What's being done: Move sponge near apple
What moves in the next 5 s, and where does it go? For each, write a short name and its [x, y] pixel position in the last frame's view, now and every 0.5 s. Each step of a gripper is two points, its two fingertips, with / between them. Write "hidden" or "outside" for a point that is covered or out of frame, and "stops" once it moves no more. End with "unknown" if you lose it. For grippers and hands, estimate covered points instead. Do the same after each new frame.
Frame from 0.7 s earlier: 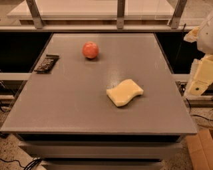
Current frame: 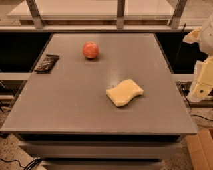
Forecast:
robot gripper: [193, 100]/[184, 41] [180, 110]/[161, 49] [166, 120]/[138, 57] [164, 118]/[135, 56] [156, 111]/[123, 53] [147, 105]/[113, 54] [141, 106]/[110, 60] [138, 109]/[110, 66] [136, 112]/[109, 71] [134, 113]/[112, 80] [132, 109]/[116, 84]

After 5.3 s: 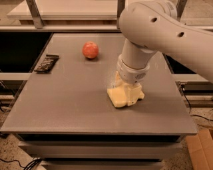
yellow sponge: [125, 95] [123, 89] [122, 87] [117, 77] [109, 63] [105, 54] [104, 51] [106, 50] [107, 49] [107, 50] [108, 55]
red apple: [91, 50] [91, 50] [91, 50] [91, 50] [91, 50] [90, 49] [89, 49] [89, 48] stops
robot gripper: [130, 105]/[118, 84] [128, 99]/[116, 79] [127, 97]/[115, 77] [121, 85]/[110, 67] [112, 70]/[103, 55] [107, 61]/[100, 47] [106, 58]/[100, 44] [108, 57]/[102, 43] [109, 57]/[104, 43] [109, 56]/[103, 40] [111, 57]/[102, 36]

